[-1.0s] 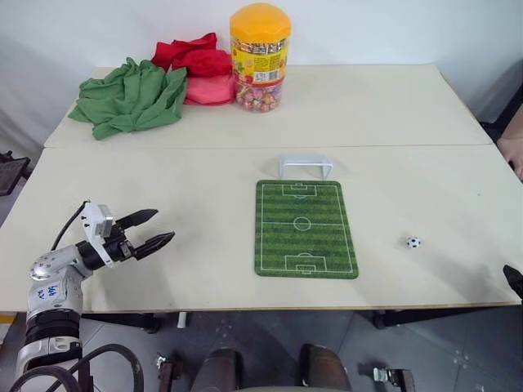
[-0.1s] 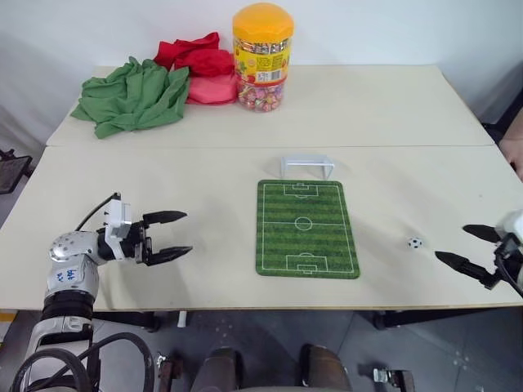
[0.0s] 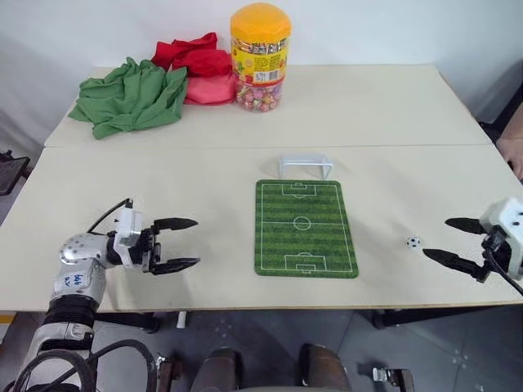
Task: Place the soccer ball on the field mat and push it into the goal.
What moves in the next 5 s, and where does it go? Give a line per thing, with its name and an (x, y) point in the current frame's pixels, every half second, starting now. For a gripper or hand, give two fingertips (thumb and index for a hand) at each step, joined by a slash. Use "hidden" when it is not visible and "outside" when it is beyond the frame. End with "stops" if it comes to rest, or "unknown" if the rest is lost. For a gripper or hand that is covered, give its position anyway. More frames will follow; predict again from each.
small black-and-white soccer ball: (413, 242) (414, 240) (416, 237) (377, 207) (317, 249) (308, 260) (303, 261) (303, 264) (304, 264) (303, 262) (302, 255)
left gripper: (199, 223)/(200, 260) (199, 226)/(200, 265) (199, 226)/(200, 267) (209, 217)/(211, 257) (216, 238)/(214, 280) (200, 254)/(198, 297) (202, 251)/(201, 293) (205, 249)/(204, 292) (209, 242)/(210, 283) (210, 235)/(210, 275) (208, 238)/(208, 279)
right gripper: (445, 221)/(422, 250) (424, 226)/(411, 246) (408, 229)/(404, 240) (369, 199)/(365, 212) (308, 243)/(309, 256) (299, 254)/(301, 268) (293, 256)/(296, 269) (292, 251)/(297, 279) (292, 237)/(294, 265) (300, 264)/(300, 268) (296, 263)/(296, 266)

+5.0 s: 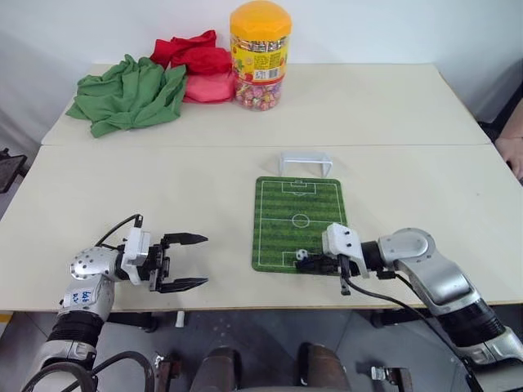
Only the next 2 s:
small black-and-white soccer ball: (302, 255) (284, 165) (282, 167) stops
left gripper: (208, 238)/(208, 279) (200, 199)/(210, 238) (196, 176)/(213, 206) (169, 189)/(185, 216) (142, 199)/(158, 222)
right gripper: (296, 263)/(296, 266) (305, 193)/(305, 196) (322, 197)/(322, 200) (395, 210)/(386, 231) (440, 222)/(426, 253)
human hand: (506, 161)/(519, 179) (502, 158)/(515, 175) (498, 157)/(510, 173) stops

